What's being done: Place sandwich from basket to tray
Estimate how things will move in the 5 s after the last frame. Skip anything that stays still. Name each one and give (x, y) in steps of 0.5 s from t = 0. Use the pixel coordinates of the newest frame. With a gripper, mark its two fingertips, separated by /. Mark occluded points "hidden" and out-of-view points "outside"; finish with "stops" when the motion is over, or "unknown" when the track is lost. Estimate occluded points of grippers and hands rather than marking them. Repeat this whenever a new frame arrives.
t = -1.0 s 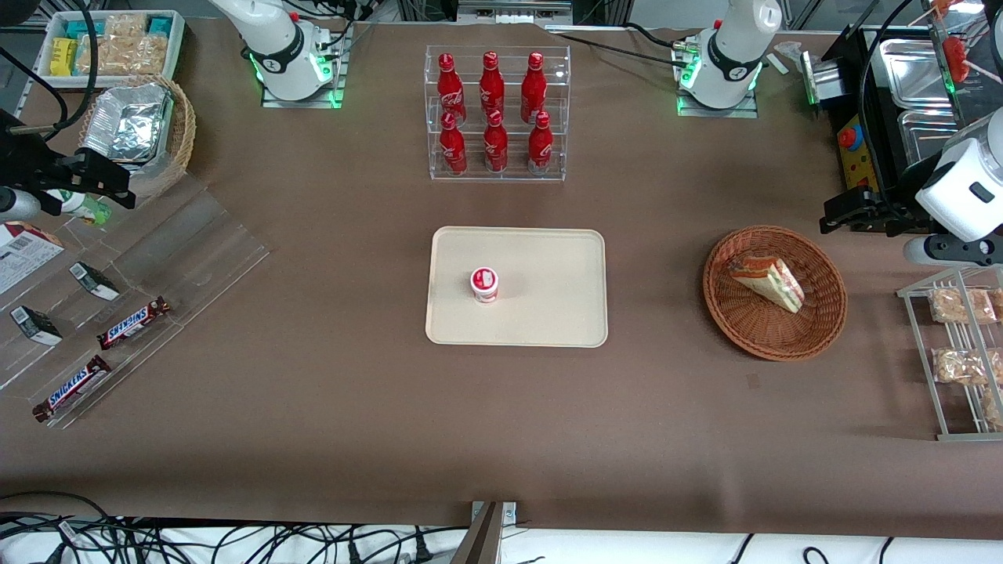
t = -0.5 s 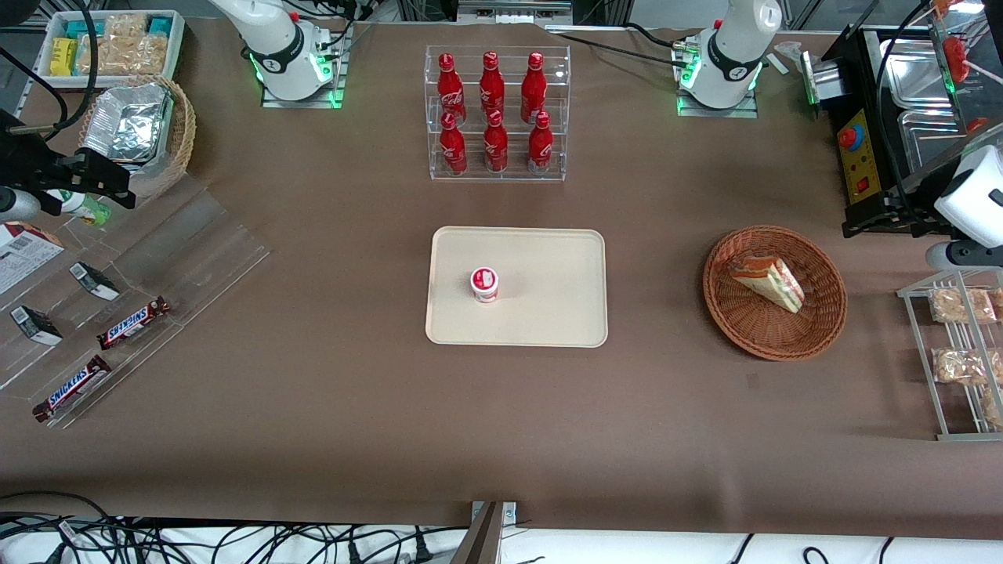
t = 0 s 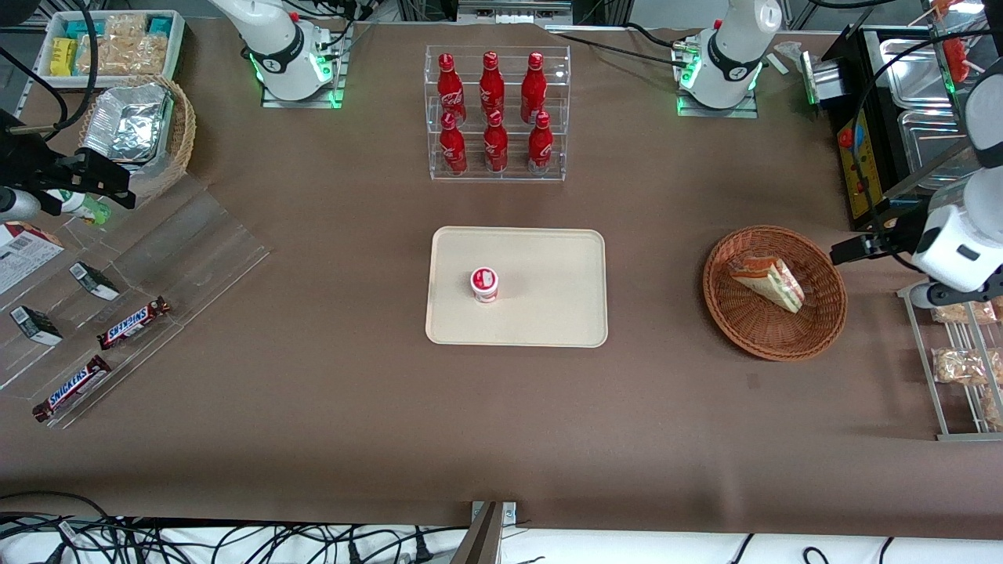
wrapped triangular sandwich: (771, 282) (771, 282) (771, 282) (771, 282) (771, 282) (771, 282) (774, 286) (805, 279) (791, 273) (737, 271) (661, 272)
gripper: (835, 259)/(890, 248) (809, 282)/(851, 258) (789, 285)/(821, 255) (772, 287)/(798, 257) (761, 289)/(784, 259) (758, 287)/(775, 264) (763, 285)/(771, 274) (799, 272)/(805, 266) (793, 264)/(802, 259) (719, 240)/(731, 240) (654, 236)/(664, 239)

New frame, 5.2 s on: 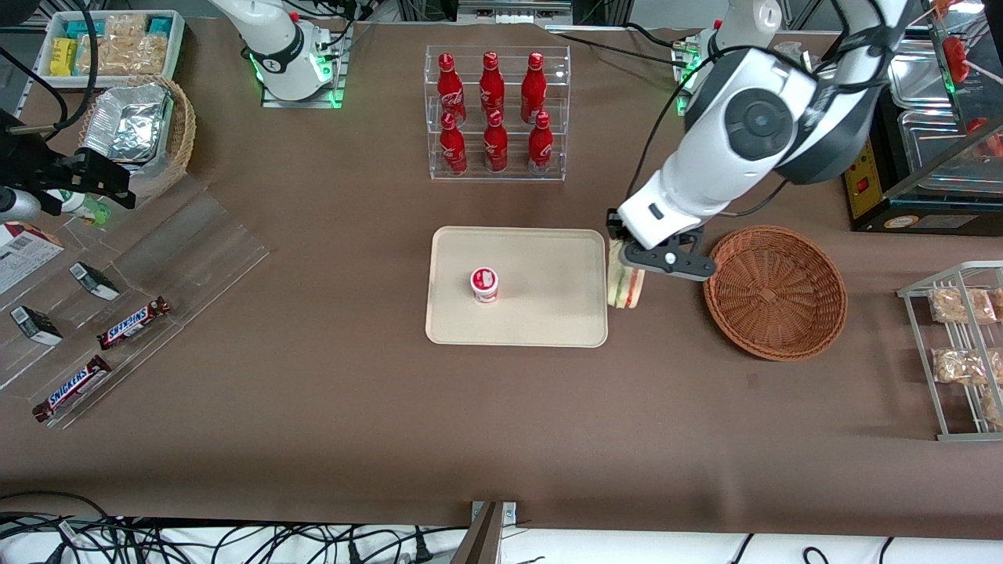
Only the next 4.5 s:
wrapped triangular sandwich: (625, 273) (592, 278) (573, 280) (567, 280) stops
gripper: (624, 245)/(635, 247) (585, 254)/(595, 255) (566, 262)/(575, 263) (561, 266)/(570, 267) (558, 266)/(569, 267) (553, 276)/(594, 276) (609, 294)/(658, 282) (662, 292)/(714, 279) (735, 265)/(793, 260) (837, 228)/(898, 233)

